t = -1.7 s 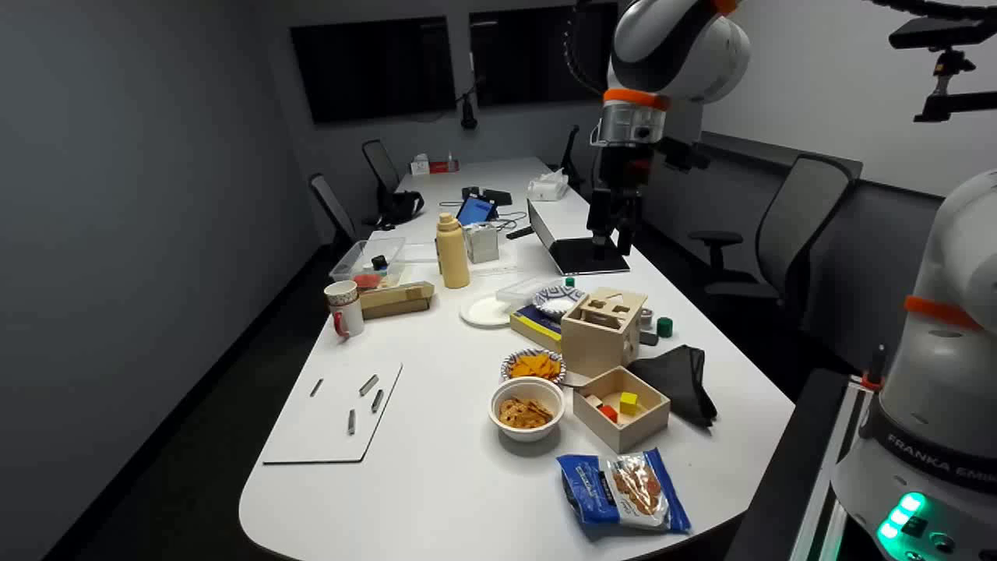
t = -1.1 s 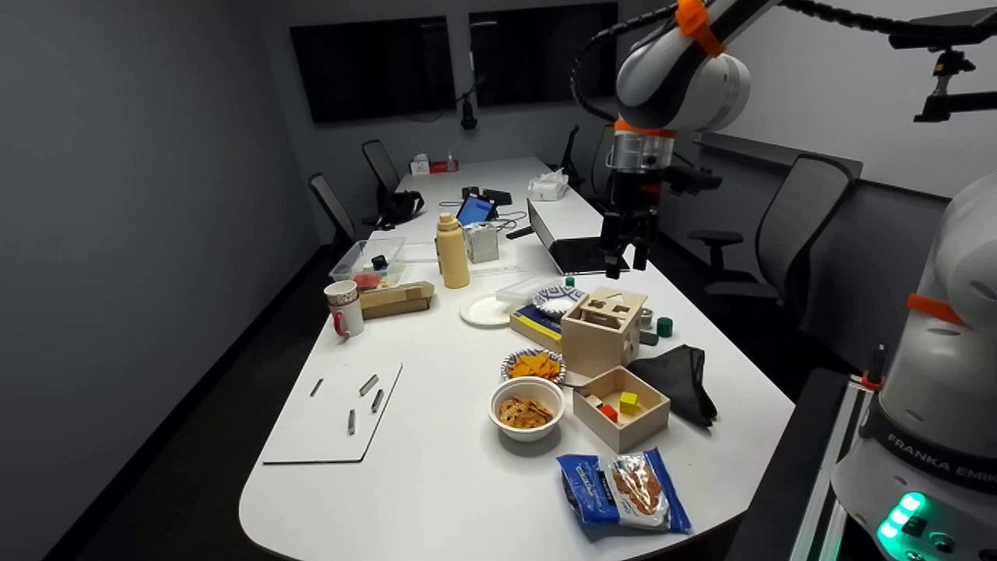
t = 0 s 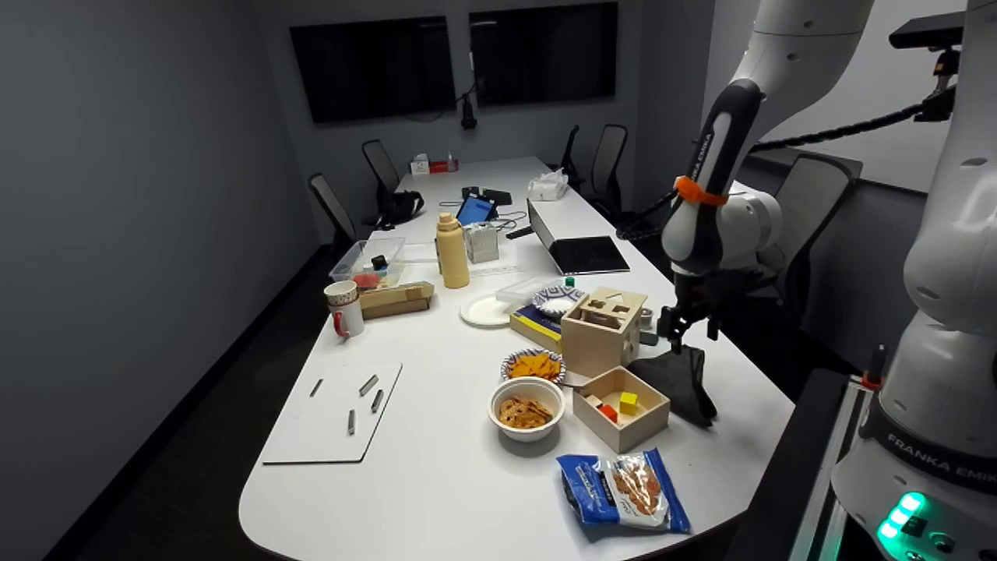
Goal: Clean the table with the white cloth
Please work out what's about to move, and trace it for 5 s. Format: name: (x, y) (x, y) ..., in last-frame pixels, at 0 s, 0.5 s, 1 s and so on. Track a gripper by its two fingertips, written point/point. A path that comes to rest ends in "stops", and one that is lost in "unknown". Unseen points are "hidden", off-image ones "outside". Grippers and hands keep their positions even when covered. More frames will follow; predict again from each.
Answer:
dark grey cloth: (675, 380) (675, 380) (675, 381) (675, 382) (675, 383) (702, 378) (716, 391) (704, 399) (709, 387) (706, 381) (686, 390)
gripper: (709, 339)/(677, 353) (704, 359)/(671, 369) (703, 368)/(671, 377) (695, 385)/(670, 393) (685, 389)/(677, 392) (713, 379)/(710, 380) (733, 400)/(729, 402) (696, 404)/(693, 406) (699, 382)/(696, 384) (722, 390)/(719, 391) (692, 408)/(689, 410)

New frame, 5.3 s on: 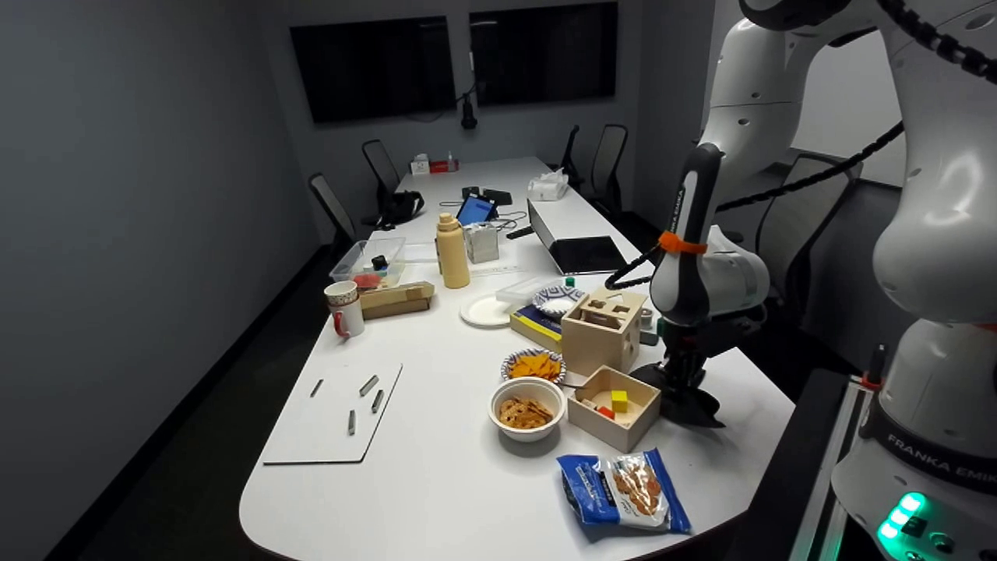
dark grey cloth: (676, 394) (686, 374) (714, 381) (697, 396) (700, 381) (718, 379) (707, 398) (687, 389) (690, 378) (704, 382) (691, 384)
gripper: (679, 398)/(676, 400) (695, 374)/(692, 376) (726, 383)/(723, 385) (700, 398)/(697, 400) (692, 377)/(689, 378) (727, 379)/(724, 381) (714, 403)/(711, 405) (691, 391)/(688, 393) (698, 379)/(695, 381) (719, 387)/(716, 389) (697, 384)/(694, 386)

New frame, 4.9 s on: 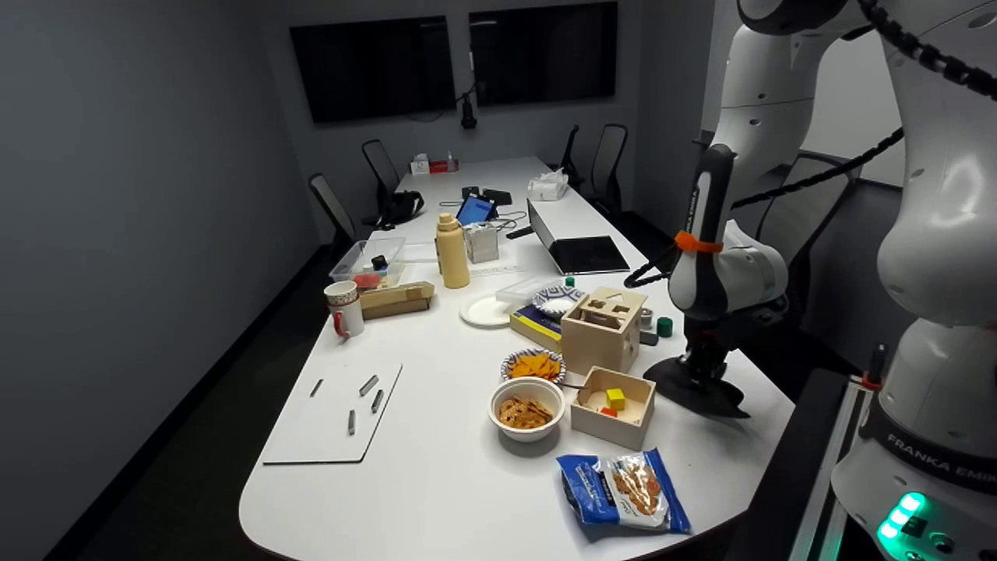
dark grey cloth: (693, 388) (683, 372) (675, 362) (668, 352) (659, 351) (657, 387) (645, 415) (638, 438) (633, 456) (624, 461) (611, 466)
blue snack bag: (623, 491) (623, 491) (623, 491) (623, 491) (623, 491) (623, 491) (623, 491) (631, 486) (643, 479) (640, 474) (630, 471)
gripper: (702, 389)/(699, 391) (692, 373)/(688, 374) (682, 355)/(679, 357) (678, 333)/(674, 335) (664, 345)/(661, 347) (662, 379)/(660, 381) (643, 404)/(642, 407) (643, 438)/(641, 440) (638, 451)/(636, 453) (629, 460)/(627, 462) (615, 464)/(612, 468)

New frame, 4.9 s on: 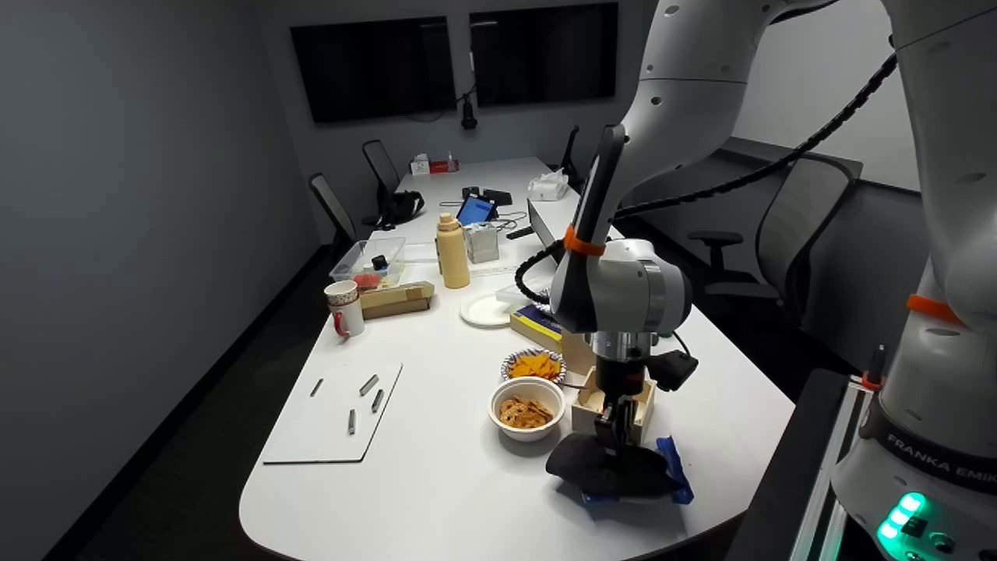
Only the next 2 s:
gripper: (617, 465)/(614, 468) (613, 444)/(602, 459) (618, 429)/(603, 452) (606, 391)/(588, 415) (613, 355)/(592, 377)

